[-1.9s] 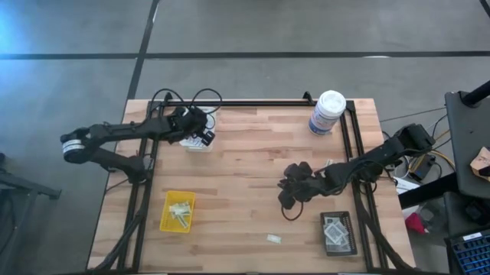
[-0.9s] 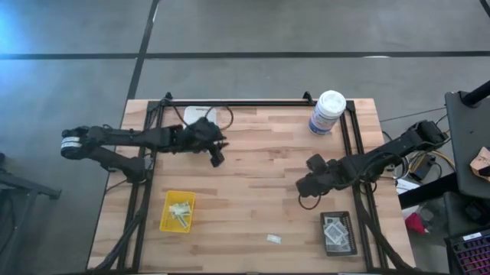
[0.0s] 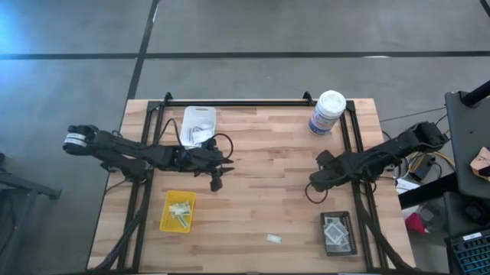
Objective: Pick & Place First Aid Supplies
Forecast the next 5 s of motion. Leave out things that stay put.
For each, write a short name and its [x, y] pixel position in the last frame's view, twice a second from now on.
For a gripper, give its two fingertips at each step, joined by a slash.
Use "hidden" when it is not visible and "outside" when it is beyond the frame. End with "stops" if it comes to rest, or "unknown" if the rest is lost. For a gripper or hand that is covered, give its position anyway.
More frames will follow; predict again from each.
robot's left gripper: [233, 162]/[234, 167] [233, 161]/[234, 166] [233, 161]/[234, 166] [233, 161]/[234, 166] [233, 161]/[234, 166] [233, 161]/[234, 166] [232, 162]/[233, 167] [233, 169]/[233, 174] [236, 176]/[235, 182] [236, 183]/[234, 189] [246, 192]/[243, 198]
robot's right gripper: [327, 172]/[331, 169] [329, 172]/[332, 168] [326, 174]/[329, 170] [327, 171]/[329, 167] [329, 168]/[329, 168] [325, 168]/[325, 167] [310, 175]/[310, 175] [279, 195]/[279, 195] [262, 201]/[262, 200] [250, 203]/[250, 203] [246, 205]/[246, 205]

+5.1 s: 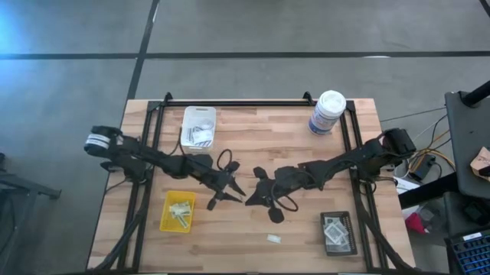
small pale bandage packet: [244, 202] [244, 202] [241, 201] [227, 197] hidden hidden hidden hidden [177, 209] stops
robot's left gripper: [245, 195]/[243, 200] [244, 198]/[242, 201] [243, 199]/[243, 199] [227, 195]/[227, 195] [197, 203]/[197, 203] [185, 206]/[185, 206] [184, 205]/[185, 207] [188, 205]/[189, 210] [210, 191]/[210, 197] [215, 177]/[215, 182] [222, 179]/[221, 184]
robot's right gripper: [246, 205]/[246, 205] [246, 204]/[246, 204] [246, 205]/[246, 203] [254, 201]/[252, 195] [255, 199]/[254, 195] [255, 199]/[254, 195] [255, 199]/[254, 195] [262, 208]/[261, 204] [275, 226]/[274, 222] [279, 239]/[280, 235] [276, 246]/[277, 244]

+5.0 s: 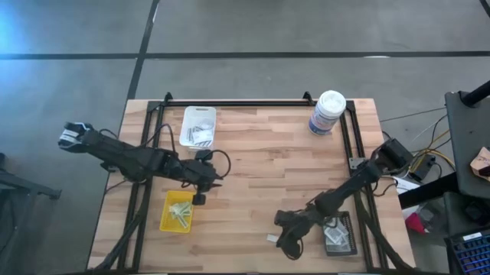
small pale bandage packet: [273, 238] [274, 238] [273, 235] [269, 221] [265, 206] [261, 197] [258, 193] [258, 192] hidden hidden hidden
robot's left gripper: [222, 179]/[221, 184] [222, 175]/[222, 181] [223, 174]/[222, 179] [223, 184]/[222, 189] [237, 185]/[236, 189] [242, 185]/[243, 189] [240, 185]/[240, 189] [230, 182]/[230, 187] [228, 182]/[228, 186] [221, 185]/[221, 189] [220, 187]/[220, 192]
robot's right gripper: [276, 246]/[277, 244] [276, 245]/[276, 244] [277, 239]/[277, 239] [271, 224]/[271, 224] [266, 208]/[266, 208] [261, 198]/[261, 198] [258, 195]/[258, 195] [259, 193]/[259, 192] [271, 193]/[270, 188] [267, 193]/[264, 189] [265, 197]/[262, 195]

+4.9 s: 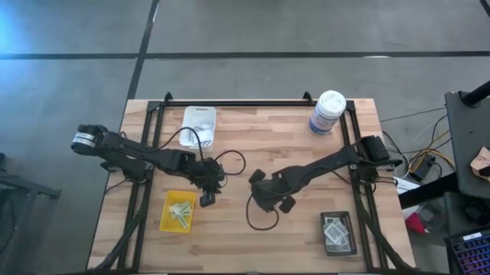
small pale bandage packet: hidden hidden hidden hidden hidden [249, 199] [246, 198] [244, 197] [243, 194] [240, 191] [226, 193]
robot's left gripper: [220, 187]/[220, 192] [220, 187]/[220, 192] [220, 187]/[220, 191] [220, 187]/[220, 191] [230, 187]/[229, 191] [239, 187]/[237, 192] [242, 190]/[240, 195] [242, 192]/[239, 197] [240, 195]/[240, 195] [240, 190]/[240, 190] [224, 190]/[224, 190]
robot's right gripper: [266, 196]/[263, 193] [267, 197]/[264, 195] [267, 196]/[266, 196] [268, 193]/[268, 193] [264, 196]/[264, 196] [253, 204]/[253, 204] [249, 204]/[249, 204] [247, 199]/[247, 199] [246, 195]/[246, 195] [246, 189]/[245, 184] [247, 184]/[247, 177]

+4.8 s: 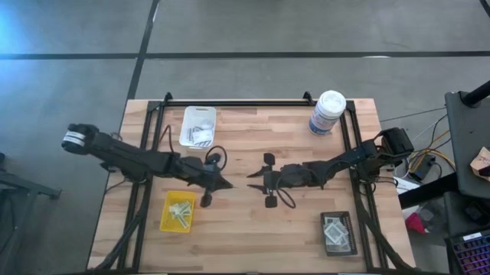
small pale bandage packet: [235, 187] [211, 202] [188, 218] [183, 220] stops
robot's left gripper: [233, 186]/[233, 186] [209, 204]/[209, 204] [188, 211]/[188, 211] [181, 211]/[181, 211] [181, 209]/[181, 213] [190, 205]/[188, 210] [201, 192]/[198, 197] [196, 184]/[194, 189] [189, 180]/[187, 185] stops
robot's right gripper: [247, 184]/[247, 177] [247, 184]/[247, 178] [247, 184]/[247, 177] [247, 184]/[247, 178] [248, 188]/[248, 182] [251, 186]/[251, 182] [267, 175]/[266, 171] [276, 153]/[276, 150] [286, 147]/[286, 144] [304, 143]/[304, 140] [316, 142]/[316, 140]

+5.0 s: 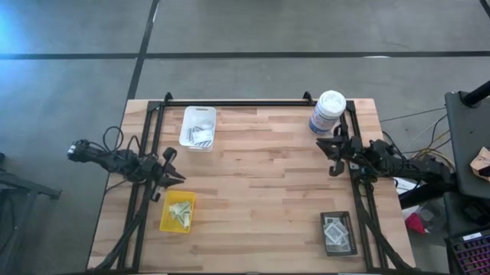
robot's left gripper: [187, 180]/[186, 183] [188, 177]/[188, 178] [191, 176]/[191, 176] [192, 172]/[192, 172] [193, 165]/[193, 165] stops
robot's right gripper: [316, 142]/[316, 140] [314, 155]/[313, 153] [310, 159]/[310, 157] stops

